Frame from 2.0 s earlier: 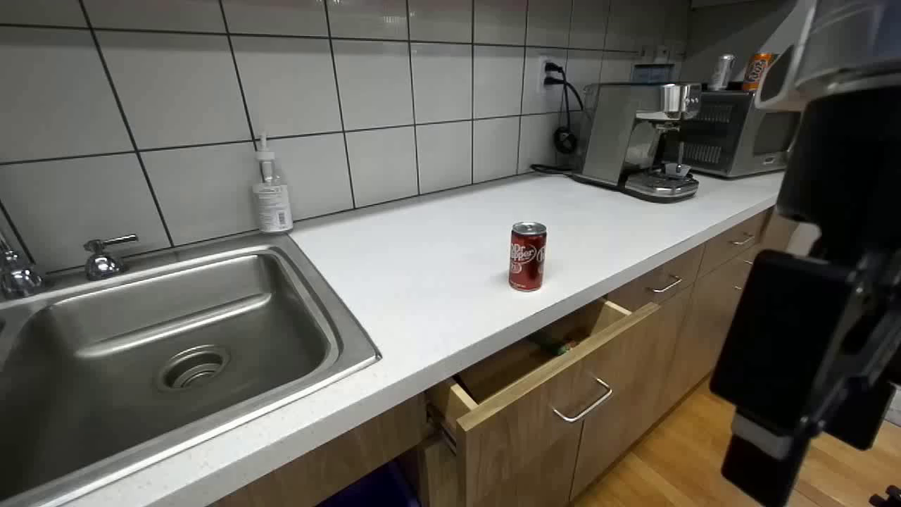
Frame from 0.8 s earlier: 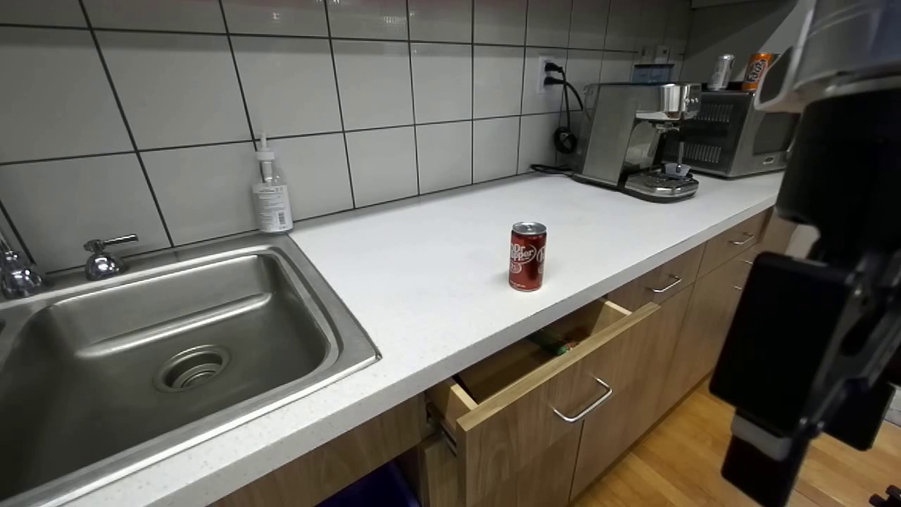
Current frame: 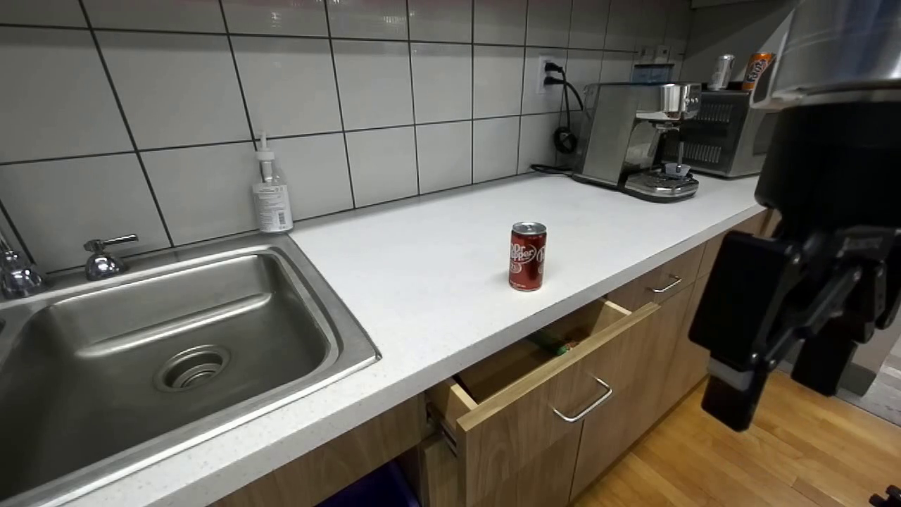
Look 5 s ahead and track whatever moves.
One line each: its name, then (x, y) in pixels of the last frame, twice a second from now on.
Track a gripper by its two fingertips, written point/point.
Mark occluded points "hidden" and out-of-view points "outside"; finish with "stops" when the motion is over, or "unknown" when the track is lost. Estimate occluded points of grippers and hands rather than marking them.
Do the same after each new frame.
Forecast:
gripper: (797, 382)/(722, 415) (770, 364)/(697, 388) (751, 352)/(689, 381) (729, 334)/(677, 364) (699, 321)/(656, 351) (678, 301)/(640, 328) (673, 299)/(637, 325) (673, 299)/(636, 326) (674, 300)/(637, 326) (667, 309)/(631, 337) (649, 315)/(614, 344)

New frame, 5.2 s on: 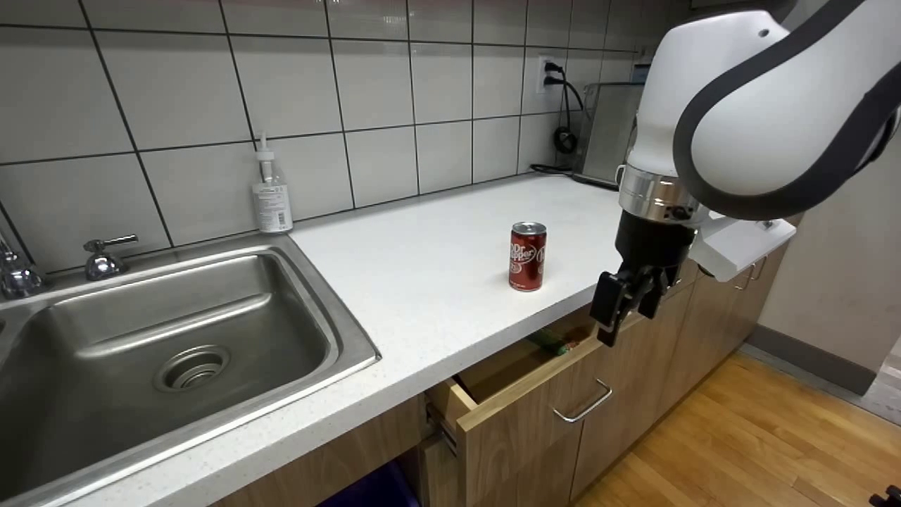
gripper: (642, 315)/(608, 342) (633, 308)/(598, 332) (616, 306)/(583, 330) (606, 311)/(573, 334) (600, 316)/(567, 339) (597, 322)/(565, 345) (599, 325)/(566, 348) (600, 327)/(566, 349) (602, 330)/(568, 352) (608, 333)/(575, 356) (617, 339)/(584, 362)

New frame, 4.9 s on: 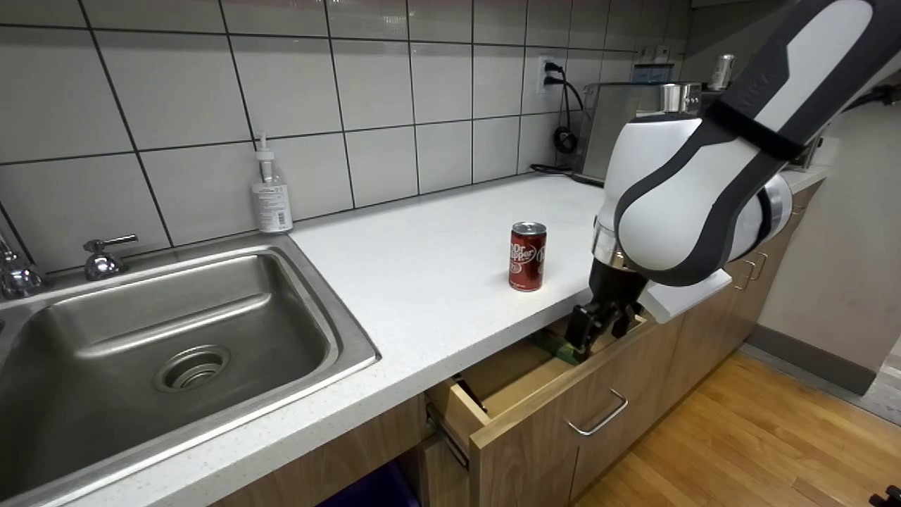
wooden drawer with metal handle: (552, 394) (561, 401) (569, 407) (578, 413) stops
gripper: (615, 338)/(582, 361) (627, 346)/(594, 370) (639, 357)/(605, 382) (653, 369)/(617, 394) (650, 353)/(614, 377) (649, 312)/(611, 333) (645, 273)/(608, 292) (626, 250)/(591, 268) (602, 236)/(569, 253) (589, 226)/(557, 244) (580, 227)/(548, 244)

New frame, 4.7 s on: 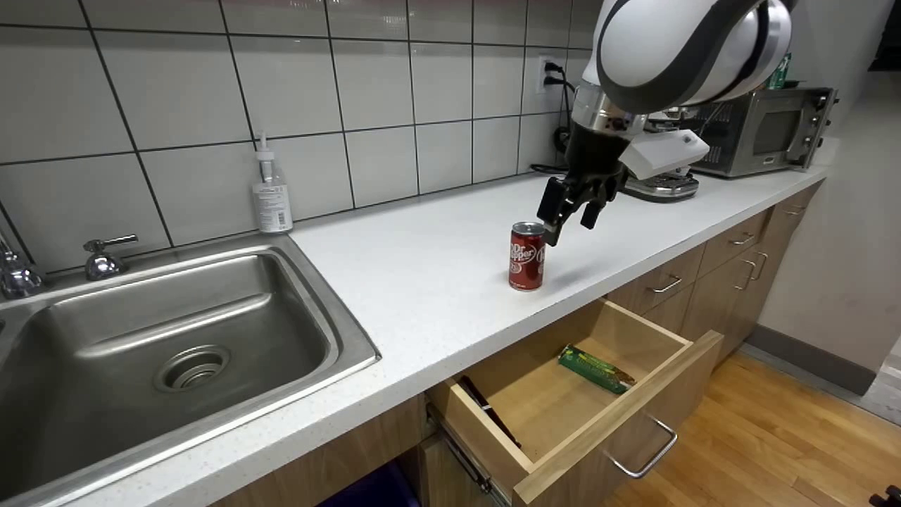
gripper: (584, 226)/(552, 243) (580, 227)/(548, 244) (571, 225)/(538, 242) (557, 223)/(525, 240) (542, 228)/(510, 245) (535, 236)/(503, 253) (536, 237)/(504, 253) (538, 242)/(505, 258) (537, 242)/(504, 258) (537, 244)/(506, 260) (532, 249)/(510, 260)

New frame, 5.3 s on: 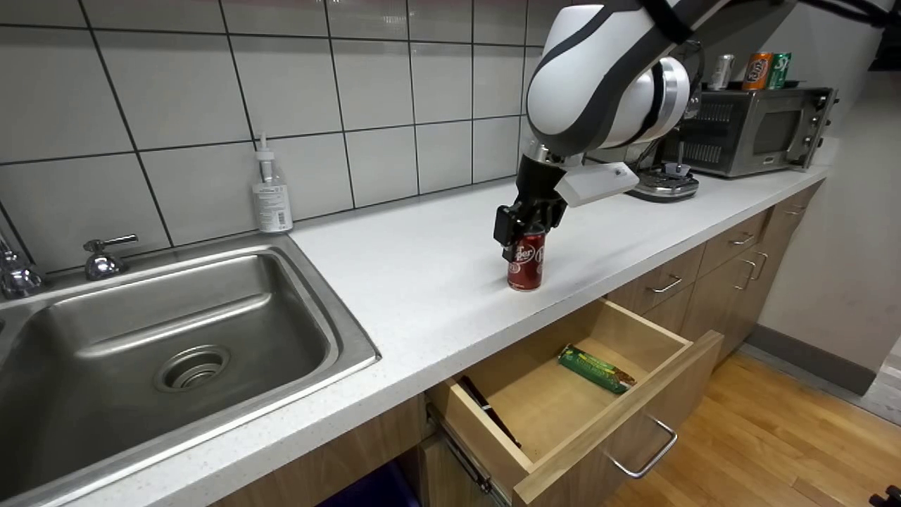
red Dr Pepper can: (527, 256) (526, 246) (542, 254) (569, 267) (587, 284) (589, 300) (591, 316) (593, 332) (595, 343) (595, 354) (592, 361)
gripper: (532, 249)/(510, 260) (531, 237)/(508, 248) (546, 245)/(523, 256) (570, 257)/(549, 271) (588, 271)/(568, 287) (595, 287)/(576, 305) (596, 300)/(578, 320) (592, 314)/(574, 335) (592, 327)/(574, 348) (595, 338)/(577, 359) (591, 344)/(574, 366)

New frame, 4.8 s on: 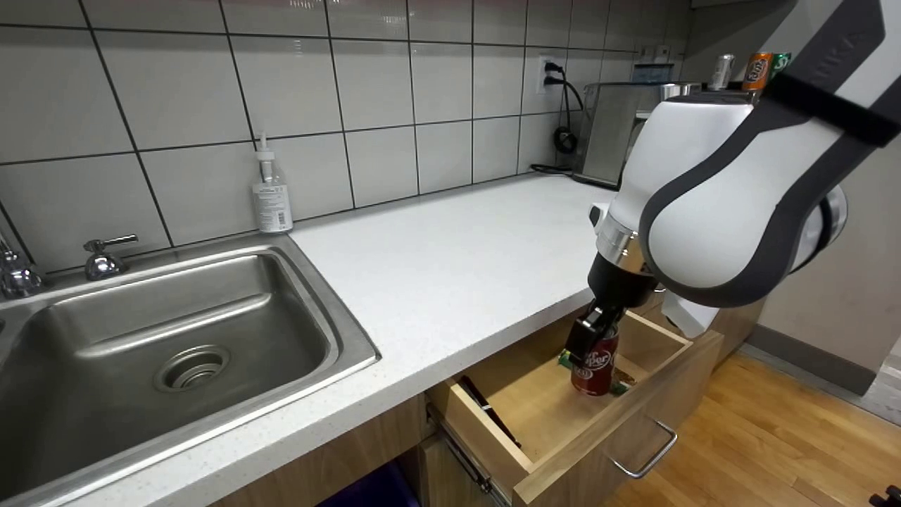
red Dr Pepper can: (594, 361) (588, 362) (581, 364) (579, 367) (580, 370) (578, 373) (574, 373) (569, 373) (564, 373) (560, 376) (558, 381)
gripper: (593, 343)/(576, 364) (585, 346)/(568, 368) (579, 348)/(562, 370) (576, 348)/(560, 370) (579, 352)/(562, 374) (577, 355)/(561, 377) (574, 356)/(558, 377) (568, 354)/(552, 376) (563, 354)/(547, 376) (559, 356)/(542, 378) (554, 360)/(538, 382)

